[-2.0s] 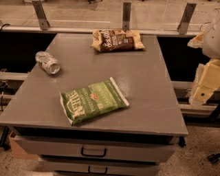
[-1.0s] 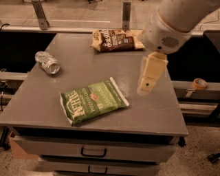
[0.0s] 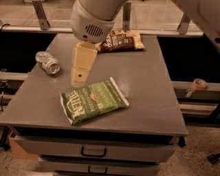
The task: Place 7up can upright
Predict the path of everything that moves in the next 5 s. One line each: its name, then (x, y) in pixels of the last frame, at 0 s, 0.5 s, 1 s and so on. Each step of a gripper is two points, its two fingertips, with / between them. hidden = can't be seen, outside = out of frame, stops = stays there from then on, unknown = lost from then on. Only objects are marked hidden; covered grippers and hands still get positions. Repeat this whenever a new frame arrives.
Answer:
silver and green 7up can: (48, 63) (48, 63) (48, 63) (48, 63) (48, 63) (48, 63) (48, 63) (48, 63) (51, 60) (53, 55) (57, 43)
robot gripper with yellow fingers: (77, 85)/(76, 30) (56, 76)/(61, 26) (34, 66)/(45, 21) (29, 66)/(46, 26) (23, 66)/(47, 31) (21, 67)/(49, 36) (22, 69)/(55, 43) (32, 70)/(60, 47) (42, 69)/(58, 56) (44, 63)/(60, 50) (47, 49)/(62, 36)

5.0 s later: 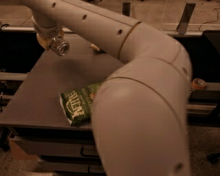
silver and green 7up can: (57, 43) (54, 46) (51, 48) (50, 50) (67, 47) (86, 45) (96, 45) (107, 46) (123, 49) (128, 55) (133, 58)
robot gripper with yellow fingers: (47, 49)/(62, 36) (42, 51)/(56, 38) (38, 53)/(49, 40) (36, 53)/(47, 40) (55, 50)/(65, 36) (75, 49)/(83, 34) (85, 50)/(92, 33) (97, 50)/(104, 34) (113, 52)/(119, 36) (120, 59)/(128, 42) (125, 62)/(133, 46)

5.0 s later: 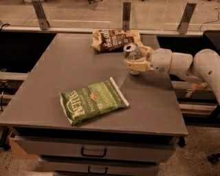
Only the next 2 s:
silver and green 7up can: (133, 58) (135, 61) (135, 64) stops
robot gripper with yellow fingers: (125, 62)/(133, 46) (127, 65)/(135, 48) (127, 71)/(136, 51) (136, 74)/(143, 37) (146, 60)/(159, 13)

